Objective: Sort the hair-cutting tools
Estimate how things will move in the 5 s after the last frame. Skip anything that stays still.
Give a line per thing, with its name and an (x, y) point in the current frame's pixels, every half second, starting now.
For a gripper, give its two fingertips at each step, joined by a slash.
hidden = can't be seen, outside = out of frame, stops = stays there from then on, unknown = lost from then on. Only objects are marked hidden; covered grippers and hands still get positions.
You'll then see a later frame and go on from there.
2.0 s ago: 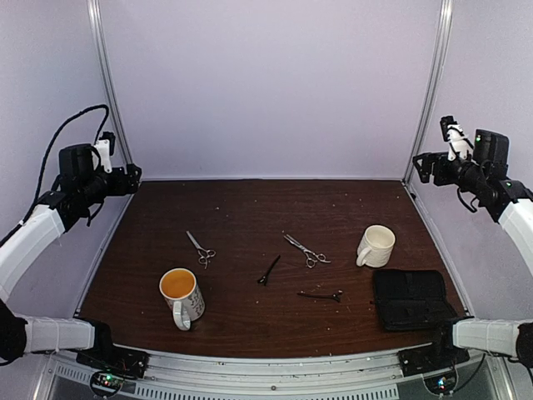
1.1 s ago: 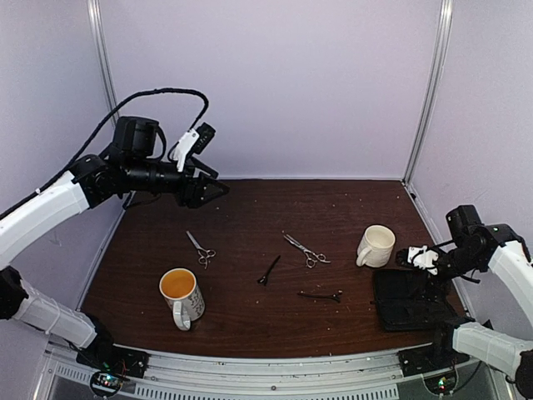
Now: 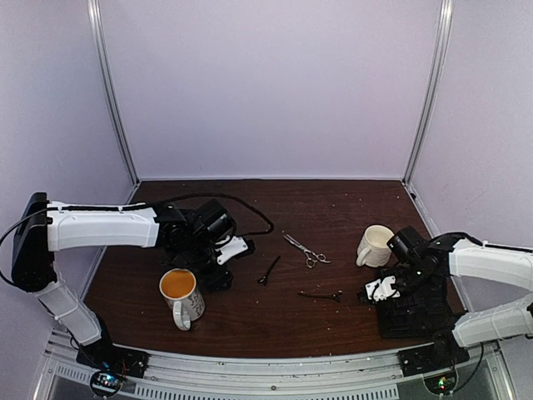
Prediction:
patterned mug with orange interior: (182, 298) (180, 297) (179, 296) (178, 296) (163, 295) (150, 293) stops
black zippered tool case: (414, 303) (387, 304) (364, 305) stops
long black hair clip: (321, 296) (319, 296) (304, 297) stops
robot's left gripper: (219, 272)/(228, 287) (203, 268)/(214, 283) (203, 262)/(214, 276) (219, 284)/(219, 284) (189, 285)/(189, 285) (212, 238)/(223, 243) (225, 232)/(242, 237) (222, 224)/(238, 229) (223, 221)/(239, 227) (222, 225)/(239, 231) (225, 226)/(241, 232)
robot's right gripper: (387, 315)/(380, 288) (359, 324)/(346, 295) (318, 325)/(303, 291) (339, 314)/(328, 276) (349, 313)/(340, 277) (347, 282)/(348, 254) (315, 247)/(320, 231) (315, 257)/(321, 245) (312, 260)/(319, 249) stops

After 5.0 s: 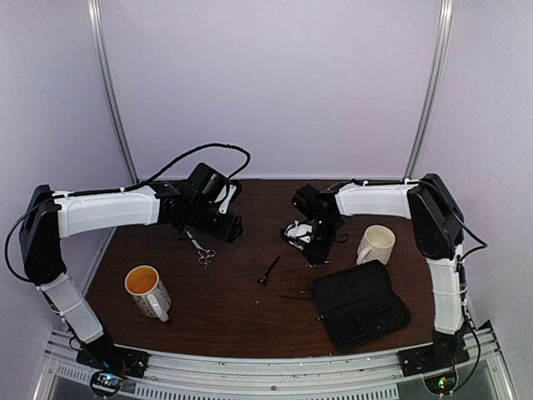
silver thinning shears: (306, 252) (306, 254) (307, 255) (307, 255) (307, 255) (309, 252) (325, 237) (382, 275) (396, 293) (391, 288) (387, 282)
robot's left gripper: (225, 226)/(241, 232) (224, 228)/(240, 234) (224, 229)/(240, 235) (224, 230)/(240, 236) (225, 231)/(240, 237) (225, 232)/(241, 238) (233, 236)/(247, 242) (287, 252)/(299, 260) (305, 267)/(315, 272) (312, 272)/(321, 276) (316, 275)/(322, 277)
robot's right gripper: (313, 262)/(317, 253) (314, 261)/(317, 255) (321, 259)/(323, 253) (317, 265)/(319, 260) (315, 265)/(316, 260) (318, 260)/(318, 259) (336, 243)/(336, 242) (397, 277)/(397, 277) (411, 290)/(411, 290) (406, 284)/(406, 283) (403, 278)/(403, 278)

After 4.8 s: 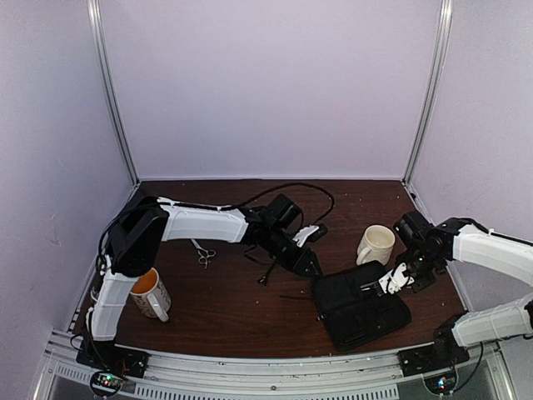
silver thinning shears: (390, 284) (386, 281) (388, 284) (389, 287) (391, 290) (391, 290) (392, 290) (392, 288) (386, 276) (383, 271) (381, 270)
robot's left gripper: (314, 274)/(321, 277) (316, 278)/(320, 279) (319, 279)/(320, 279) (320, 278)/(321, 278) (320, 278)/(320, 279) (320, 279)/(320, 279) (320, 279)/(320, 279) (320, 279)/(320, 279) (314, 287)/(315, 287) (311, 285)/(318, 288) (307, 275)/(315, 278)
robot's right gripper: (405, 280)/(405, 279) (400, 276)/(400, 276) (395, 270)/(395, 270) (398, 269)/(396, 263) (407, 286)/(406, 280) (409, 290)/(408, 285) (409, 299)/(408, 292) (408, 293)/(408, 292) (403, 276)/(403, 275) (400, 271)/(400, 270) (399, 269)/(399, 268)

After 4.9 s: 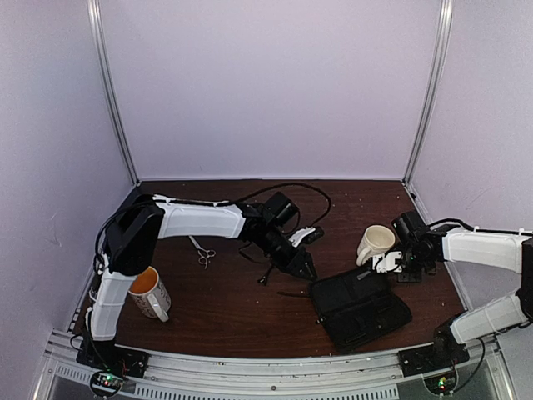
silver thinning shears: (381, 270) (379, 272) (376, 275) (373, 277) (367, 278) (359, 279) (350, 281) (345, 284) (346, 286) (345, 286) (341, 283)
robot's left gripper: (308, 277)/(315, 279) (308, 280)/(315, 281) (308, 283)/(316, 285) (307, 289)/(313, 289) (309, 288)/(311, 288) stops
robot's right gripper: (399, 269)/(399, 268) (397, 270)/(397, 269) (390, 276)/(390, 275) (386, 277)/(386, 276) (382, 278)/(382, 277) (378, 277)/(378, 276) (366, 282)/(366, 281) (360, 286)/(361, 279) (368, 275)/(369, 269) (365, 289)/(366, 278) (358, 281)/(359, 278)

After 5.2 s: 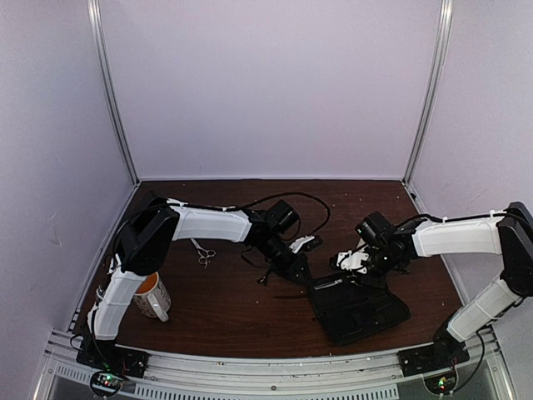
black zippered tool case: (357, 303) (358, 305) (367, 307) (364, 306) (346, 302) (344, 302) stops
silver thinning shears: (340, 281) (342, 284) (353, 286) (351, 285) (334, 282) (332, 282) stops
long black hair clip: (297, 296) (297, 297) (297, 298) (292, 296) (281, 292) (278, 291) stops
robot's left gripper: (310, 285)/(312, 285) (311, 284)/(313, 285) (323, 282)/(324, 282) (326, 284)/(327, 284) (297, 278)/(299, 279) (297, 276)/(299, 276) (267, 251)/(277, 256) (211, 245)/(222, 246) (211, 250)/(221, 250) (212, 252)/(221, 252) (214, 254)/(217, 254)
robot's right gripper: (358, 281)/(359, 277) (363, 279)/(365, 269) (369, 277)/(372, 266) (370, 275)/(372, 264) (368, 273)/(370, 262) (365, 276)/(367, 265) (363, 274)/(366, 263) (361, 268)/(364, 257) stops

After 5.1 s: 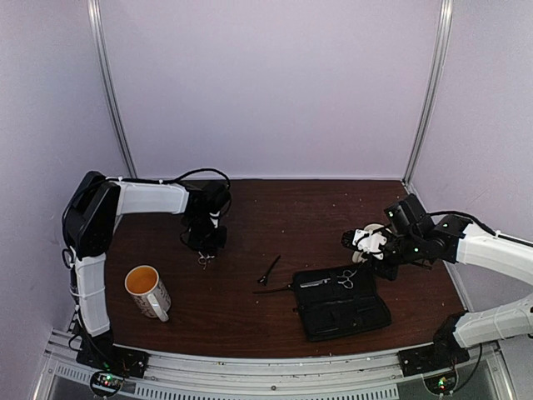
silver hair scissors: (201, 250) (202, 251) (202, 251) (202, 251) (204, 251) (210, 252) (228, 262) (266, 266) (281, 278) (262, 290) (260, 291)
robot's left gripper: (216, 254)/(217, 254) (217, 251)/(224, 254) (195, 250)/(205, 251) (197, 251)/(206, 251) (202, 252)/(207, 252) (209, 255)/(210, 255) (219, 262)/(219, 262) (254, 271)/(254, 272) (274, 277)/(274, 278) (253, 286)/(253, 287) (252, 290)/(252, 291)
robot's right gripper: (360, 268)/(363, 257) (359, 270)/(362, 258) (359, 270)/(362, 259) (360, 270)/(363, 258) (360, 270)/(362, 259) (359, 271)/(362, 260) (358, 273)/(361, 261) (379, 266)/(382, 260) (393, 287)/(394, 281) (386, 291)/(385, 285) (366, 299)/(363, 292)

